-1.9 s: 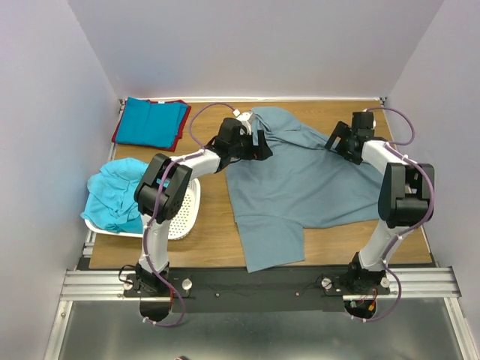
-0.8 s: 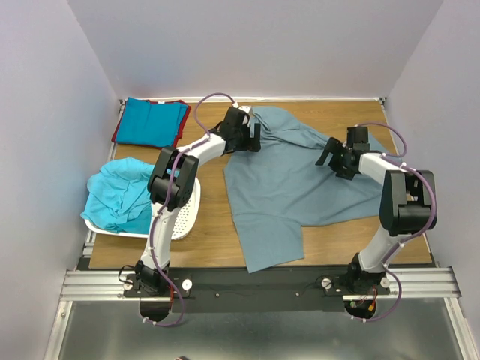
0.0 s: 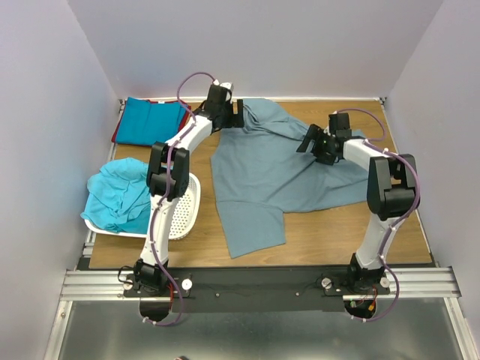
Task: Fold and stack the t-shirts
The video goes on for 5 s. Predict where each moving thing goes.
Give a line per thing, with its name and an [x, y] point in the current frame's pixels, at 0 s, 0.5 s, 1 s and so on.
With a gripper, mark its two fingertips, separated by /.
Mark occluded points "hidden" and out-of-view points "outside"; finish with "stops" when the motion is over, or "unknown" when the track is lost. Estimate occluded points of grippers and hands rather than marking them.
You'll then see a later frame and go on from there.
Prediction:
grey-blue t-shirt: [282, 173] [282, 173] [282, 171] [281, 163] [281, 160] [281, 160] [281, 160] [281, 160] [282, 161] stops
robot's left gripper: [224, 124]/[242, 124] [233, 128]/[253, 130] [236, 156]/[255, 160] [235, 145]/[253, 148] [230, 138]/[249, 140] [212, 128]/[233, 130] [211, 132]/[232, 134] [212, 131]/[233, 134] [214, 132]/[235, 135] [214, 163]/[235, 165] [220, 200]/[237, 200]
robot's right gripper: [297, 151]/[315, 160] [305, 149]/[324, 157] [307, 171]/[327, 179] [304, 161]/[323, 169] [312, 145]/[332, 153] [362, 182]/[381, 198] [365, 187]/[378, 200] [371, 194]/[378, 201] [376, 193]/[376, 193] [385, 195]/[385, 195] [387, 194]/[387, 194]

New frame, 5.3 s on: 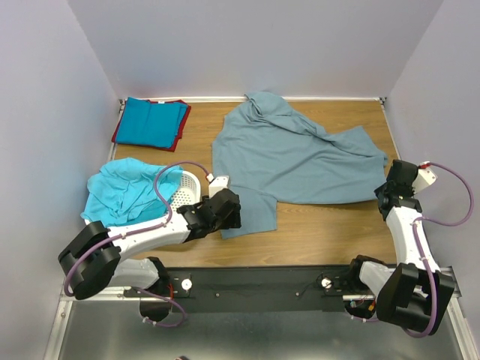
robot's left gripper: [222, 219]/[239, 219] [216, 231]/[230, 230] [219, 231]/[229, 230] [225, 231]/[226, 231] [226, 218]/[226, 218] [221, 200]/[221, 200] [217, 199]/[217, 199] [233, 173]/[233, 173] [233, 149]/[233, 149] [230, 139]/[230, 139] [228, 138]/[228, 138]
robot's right gripper: [387, 194]/[387, 194] [387, 194]/[387, 194] [386, 194]/[386, 194] [385, 195]/[385, 195] [381, 191]/[381, 191] [379, 186]/[379, 186] [379, 188]/[379, 188] [371, 192]/[371, 192] [372, 189]/[372, 189] [375, 180]/[375, 180] [376, 174]/[376, 174]

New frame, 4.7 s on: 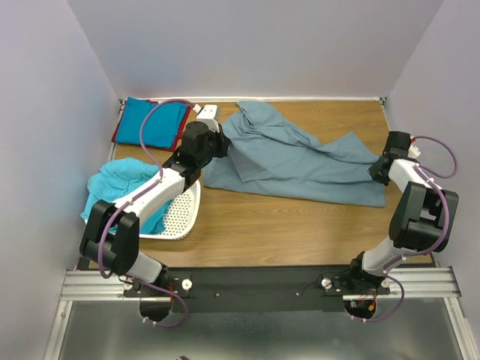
grey-blue t-shirt: [291, 157] [291, 157] [291, 156] [291, 156] [291, 156] [291, 156] [292, 164] [293, 170] stops
robot's left gripper: [230, 140]/[230, 140] [228, 136]/[228, 136] [225, 135]/[225, 135] [218, 126]/[232, 126] [236, 145]/[250, 146] [236, 167]/[248, 168] [232, 184]/[244, 185] [237, 201]/[250, 202] [242, 192]/[254, 194] [248, 197]/[258, 198] [247, 199]/[257, 200]
robot's right gripper: [375, 178]/[375, 178] [377, 172]/[377, 172] [376, 172]/[376, 172] [369, 156]/[385, 170] [345, 159]/[361, 172] [326, 172]/[341, 185] [328, 182]/[342, 196] [336, 190]/[351, 205] [331, 182]/[345, 194] [325, 188]/[340, 198] [324, 189]/[340, 199]

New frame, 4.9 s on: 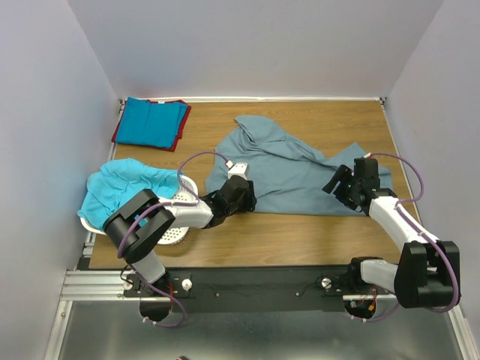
robot's left gripper: [246, 199]/[256, 201] [248, 197]/[256, 198] [253, 194]/[253, 194] [262, 181]/[262, 181] [269, 174]/[269, 174] [274, 169]/[274, 169] [276, 171]/[276, 171] [263, 162]/[273, 165] [244, 168]/[254, 169] [244, 168]/[253, 170] [245, 151]/[255, 152]

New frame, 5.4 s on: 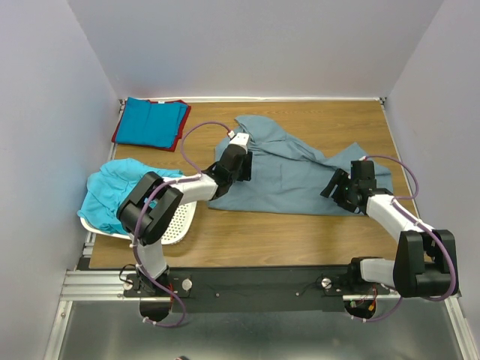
grey-blue t-shirt: [295, 173] [295, 173] [292, 177] [289, 186] [288, 190] [287, 190] [287, 192] [290, 199] stops
robot's left gripper: [240, 167]/[250, 169] [242, 177]/[252, 179] [238, 182]/[248, 184] [238, 194]/[247, 196] [243, 188]/[253, 189] [249, 191]/[258, 192] [247, 195]/[256, 196] [248, 203]/[257, 205] [239, 158]/[252, 160] [226, 146]/[237, 147] [221, 134]/[231, 133]
robot's right gripper: [322, 193]/[338, 203] [322, 186]/[338, 195] [320, 191]/[335, 201] [321, 202]/[336, 213] [322, 189]/[337, 199] [309, 188]/[324, 197] [310, 192]/[325, 202] [313, 204]/[328, 214] [321, 170]/[338, 180] [322, 167]/[340, 175] [327, 167]/[345, 176]

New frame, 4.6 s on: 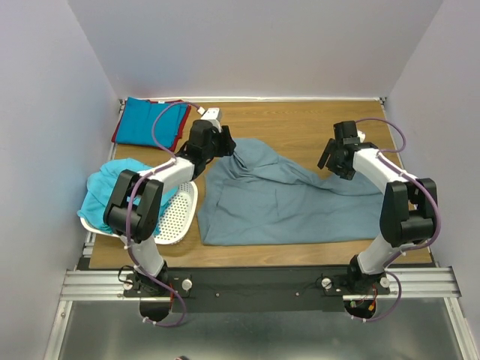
robot's left gripper: [223, 144]/[235, 144] [221, 135]/[231, 135] [217, 139]/[225, 139] [217, 140]/[224, 141] [220, 141]/[227, 142] [224, 141]/[228, 141] [228, 142]/[228, 142] [231, 138]/[231, 138] stops
robot's right gripper: [322, 168]/[340, 176] [328, 168]/[346, 177] [331, 173]/[348, 181] [331, 174]/[349, 183] [331, 176]/[349, 185] [332, 173]/[349, 183] [336, 169]/[352, 178] [343, 163]/[354, 168] [345, 160]/[354, 164] [346, 158]/[353, 162] [350, 159]/[350, 159]

